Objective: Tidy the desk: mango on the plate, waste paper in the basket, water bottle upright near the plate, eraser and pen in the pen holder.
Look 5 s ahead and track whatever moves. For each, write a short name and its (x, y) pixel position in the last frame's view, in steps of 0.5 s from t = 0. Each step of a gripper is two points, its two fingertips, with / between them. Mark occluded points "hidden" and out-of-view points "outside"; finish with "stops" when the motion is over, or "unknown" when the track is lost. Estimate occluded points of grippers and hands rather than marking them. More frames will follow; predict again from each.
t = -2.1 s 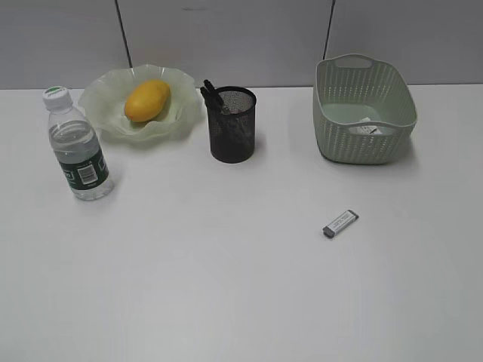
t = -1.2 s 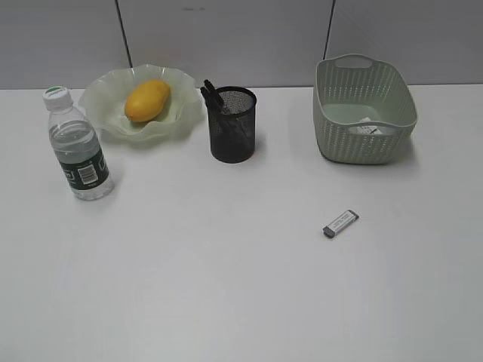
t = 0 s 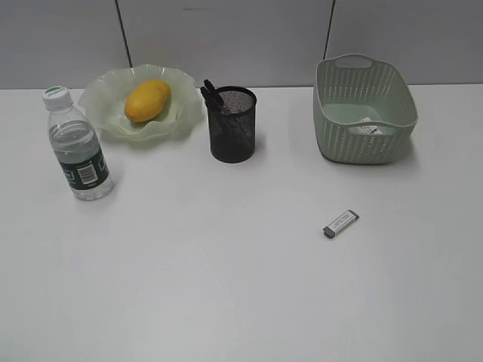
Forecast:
grey and white eraser: (340, 224) (340, 224) (340, 224) (340, 224) (340, 224) (340, 224) (340, 224) (340, 224) (340, 224) (341, 224) (326, 144)
robot's left gripper: outside outside outside (143, 146)/(171, 159) (287, 166)/(316, 182) (334, 190)/(362, 207) (339, 198)/(365, 216) (341, 206)/(366, 223) (345, 216)/(364, 228) (342, 222)/(357, 232) (354, 186)/(364, 192)

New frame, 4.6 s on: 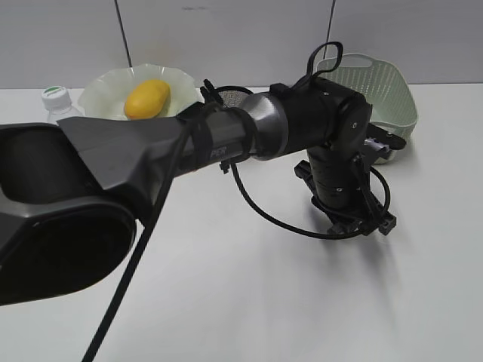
grey and white eraser: (341, 224) (321, 113) (292, 68) (258, 76) (223, 84) (228, 99) (232, 124) (236, 135) stops
robot's left gripper: (343, 222)/(352, 228) (363, 131)/(374, 136) (239, 22)/(248, 24) (216, 31)/(226, 32) (224, 78)/(232, 79) (229, 83)/(237, 85) (227, 108)/(235, 110) (221, 100)/(244, 104) outside outside outside

